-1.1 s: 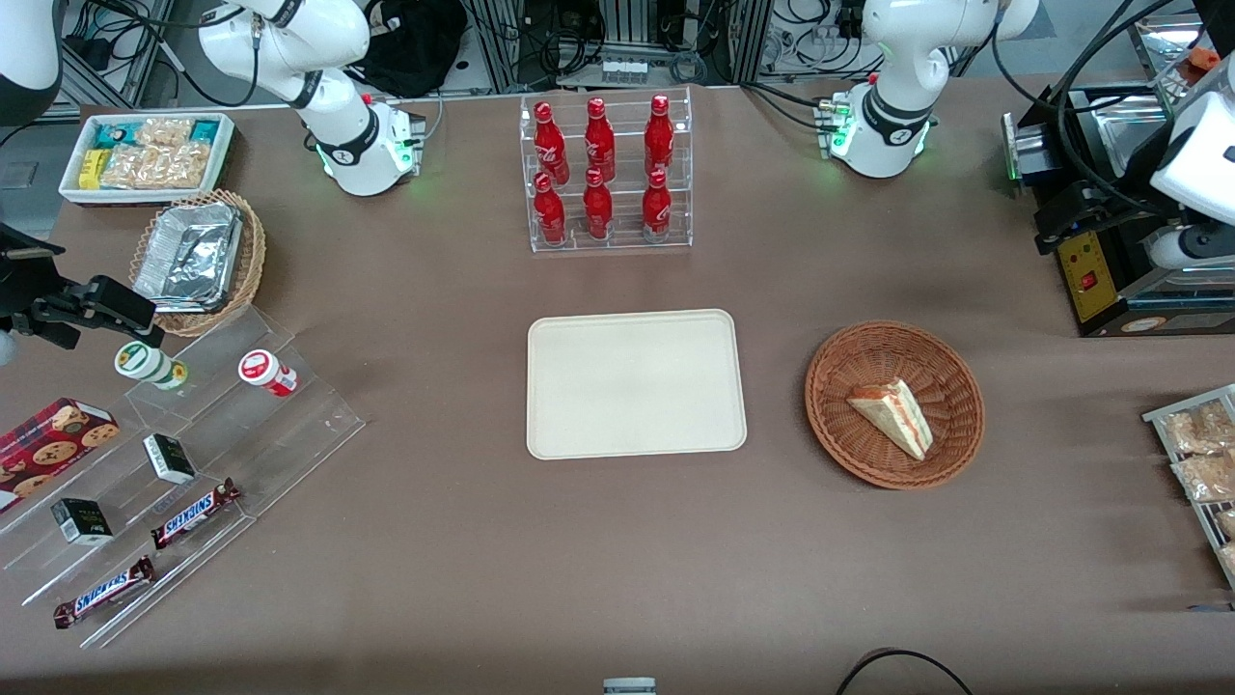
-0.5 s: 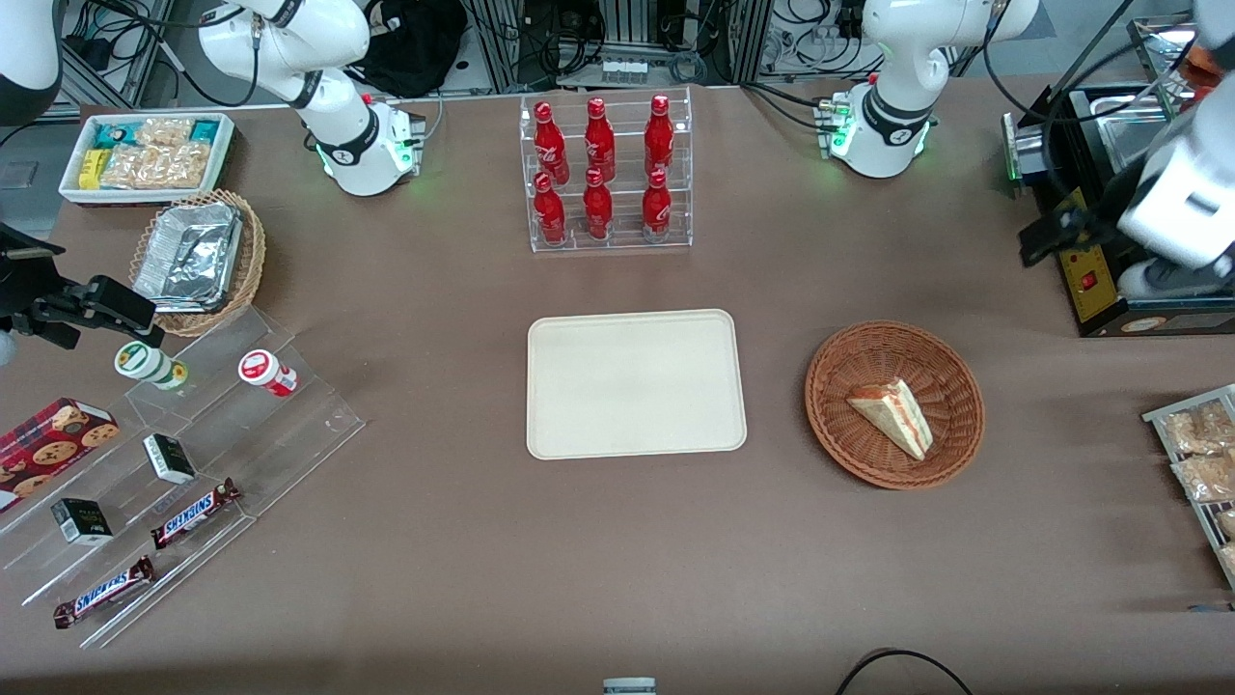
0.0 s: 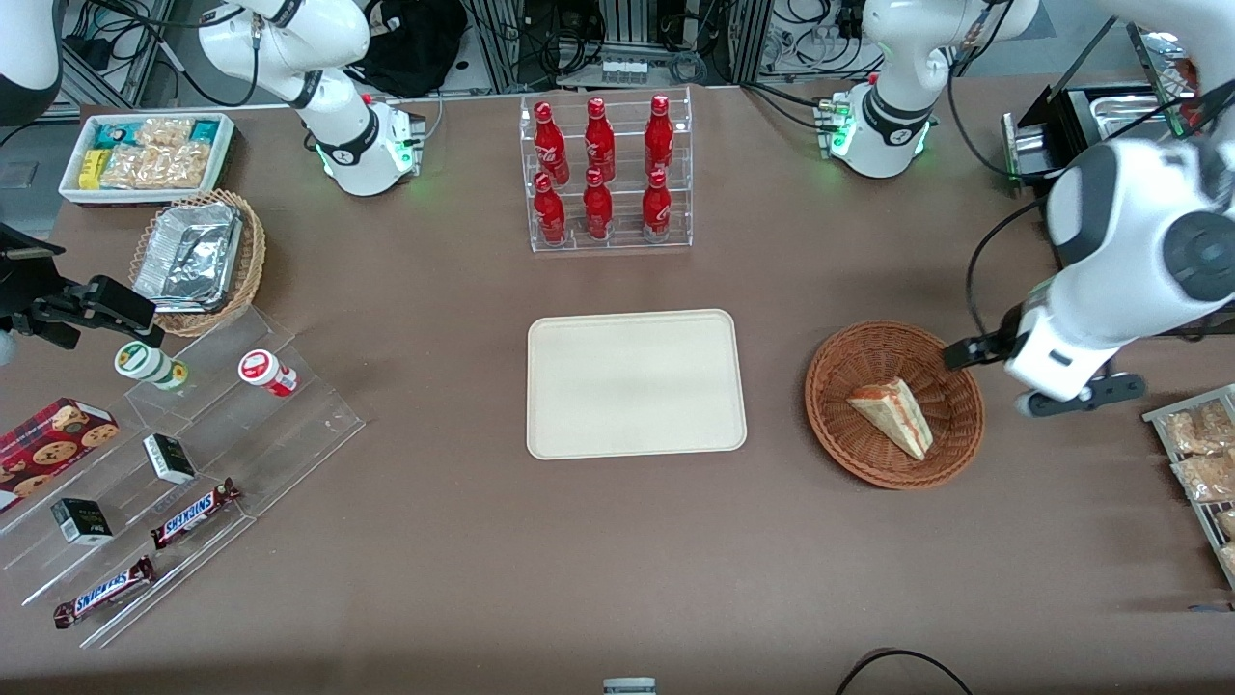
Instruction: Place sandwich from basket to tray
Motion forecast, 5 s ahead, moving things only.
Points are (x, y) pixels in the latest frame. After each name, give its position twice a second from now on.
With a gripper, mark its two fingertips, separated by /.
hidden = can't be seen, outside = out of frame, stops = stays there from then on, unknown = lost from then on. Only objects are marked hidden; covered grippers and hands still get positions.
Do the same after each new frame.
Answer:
wrapped triangular sandwich: (893, 415) (893, 415) (893, 415) (894, 419) (902, 410) (820, 375) (713, 363) (640, 364) stops
gripper: (949, 366)/(1012, 351) (905, 408)/(943, 369) (881, 409)/(913, 372) (874, 415)/(898, 387) (898, 409)/(906, 400) (815, 343)/(824, 338) (676, 331)/(685, 329) (628, 338)/(636, 337) (633, 344)/(641, 343) (622, 346)/(650, 343) (624, 331)/(680, 320)

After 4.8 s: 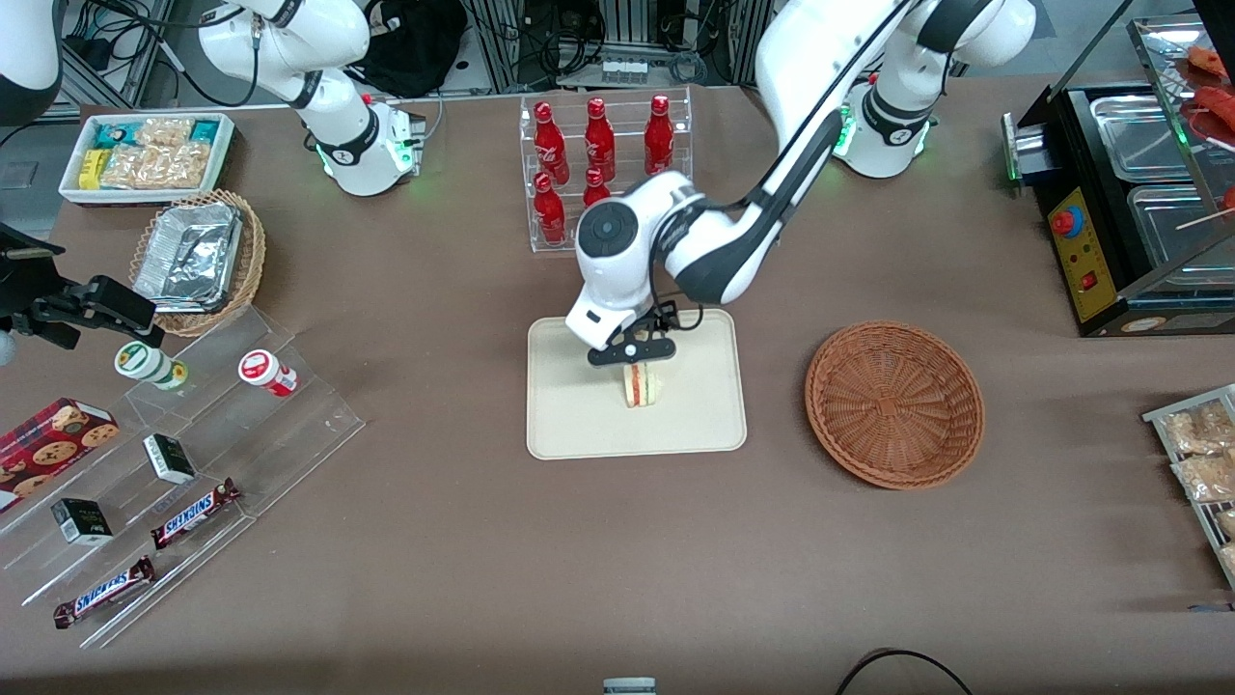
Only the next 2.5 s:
gripper: (610, 343)/(660, 336) (703, 314)/(766, 292) (892, 267)/(965, 236) (977, 251)/(1057, 231) (1050, 248)/(1137, 239) (1048, 241)/(1135, 232)

